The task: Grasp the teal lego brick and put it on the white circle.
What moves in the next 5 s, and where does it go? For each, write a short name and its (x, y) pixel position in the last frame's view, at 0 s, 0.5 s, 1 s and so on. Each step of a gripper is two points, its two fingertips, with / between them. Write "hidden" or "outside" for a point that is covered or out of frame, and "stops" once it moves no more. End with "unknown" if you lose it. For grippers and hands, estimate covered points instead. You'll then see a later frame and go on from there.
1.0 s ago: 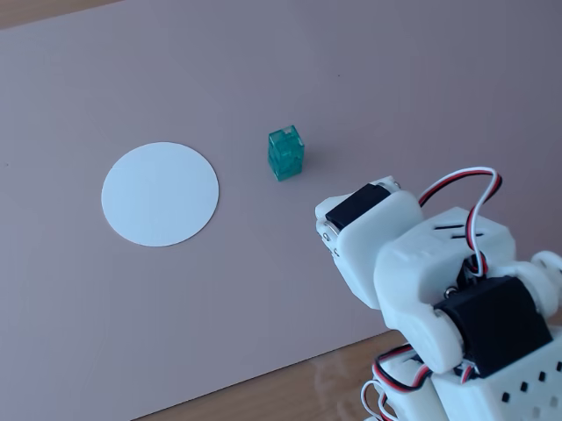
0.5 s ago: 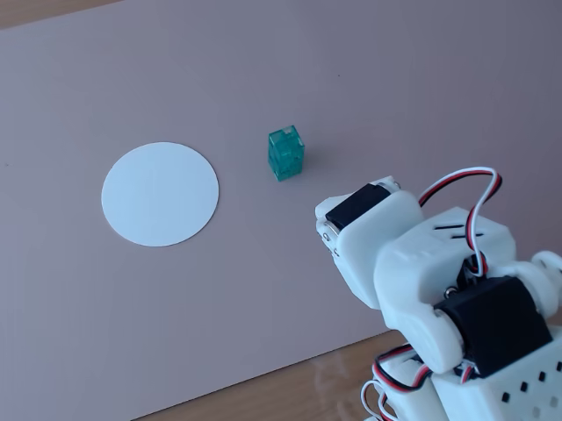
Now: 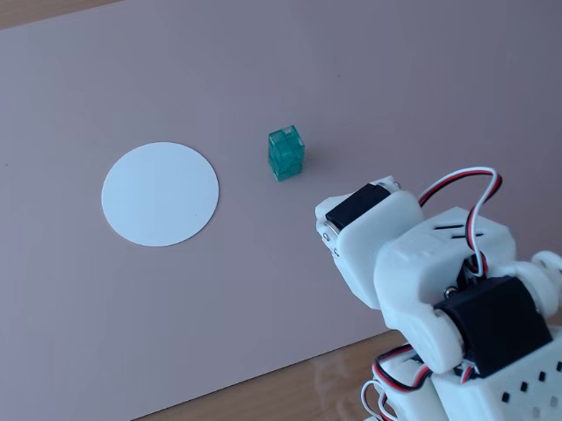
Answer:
teal lego brick: (286, 153) (286, 153) (286, 153) (286, 153) (286, 153) (286, 153) (286, 153) (289, 157) (281, 154) (191, 78) (154, 111)
gripper: (326, 220)/(326, 220) (326, 220)/(326, 220) (326, 220)/(326, 220) (326, 220)/(326, 219) (315, 204)/(315, 204) (301, 114)/(301, 114) (290, 134)/(262, 92) (301, 170)/(266, 123) (304, 167)/(295, 155) (232, 46)/(221, 28) (162, 137)/(148, 127)

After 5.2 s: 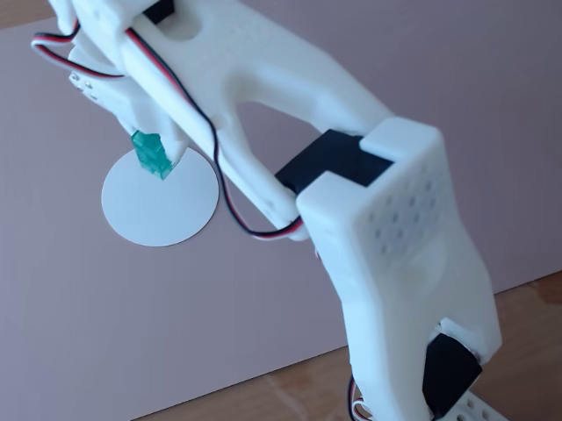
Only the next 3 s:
teal lego brick: (153, 153) (163, 188) (179, 214) (192, 235) stops
gripper: (172, 157)/(159, 147) (172, 168)/(144, 150) (172, 168)/(145, 150) (192, 206)/(172, 197) (224, 99)/(224, 99) (335, 105)/(335, 105) (345, 170)/(345, 170)

